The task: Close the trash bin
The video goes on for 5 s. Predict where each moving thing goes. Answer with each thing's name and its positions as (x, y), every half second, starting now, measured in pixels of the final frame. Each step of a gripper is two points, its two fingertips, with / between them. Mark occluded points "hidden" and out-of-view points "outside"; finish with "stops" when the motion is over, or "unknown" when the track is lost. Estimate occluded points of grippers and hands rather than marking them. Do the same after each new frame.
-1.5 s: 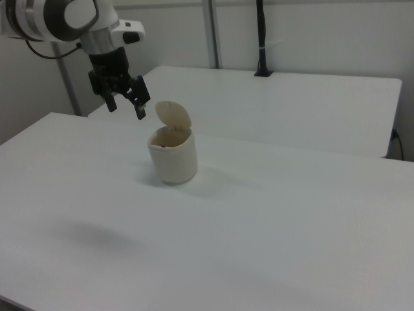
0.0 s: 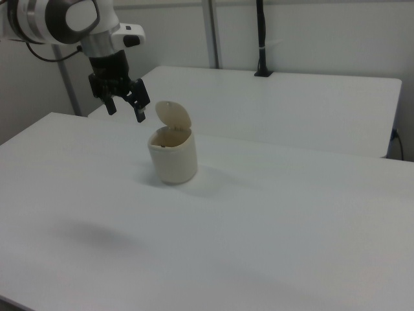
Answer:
cream trash bin lid: (173, 115) (173, 115) (173, 115) (173, 115) (173, 115) (173, 116) (172, 117) (172, 119) (171, 128) (170, 133) (169, 135)
gripper: (142, 120)/(115, 114) (147, 120)/(130, 116) (154, 102)/(154, 102) (157, 87)/(157, 87) (166, 86)/(166, 86) (171, 94)/(171, 94) (178, 101)/(178, 101) (174, 107)/(174, 107) (170, 125)/(170, 125) (167, 136)/(167, 135) (166, 140)/(166, 139)

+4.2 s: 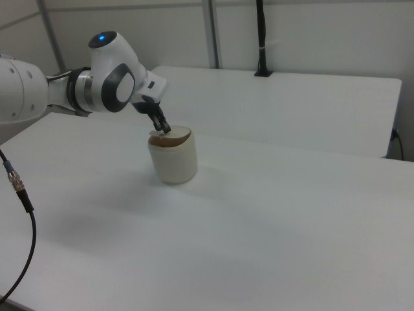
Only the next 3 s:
gripper: (169, 130)/(169, 130) (166, 138)/(166, 138) (166, 140)/(166, 139) (167, 140)/(164, 133) (151, 125)/(143, 109) (132, 119)/(116, 105) (143, 119)/(118, 109)

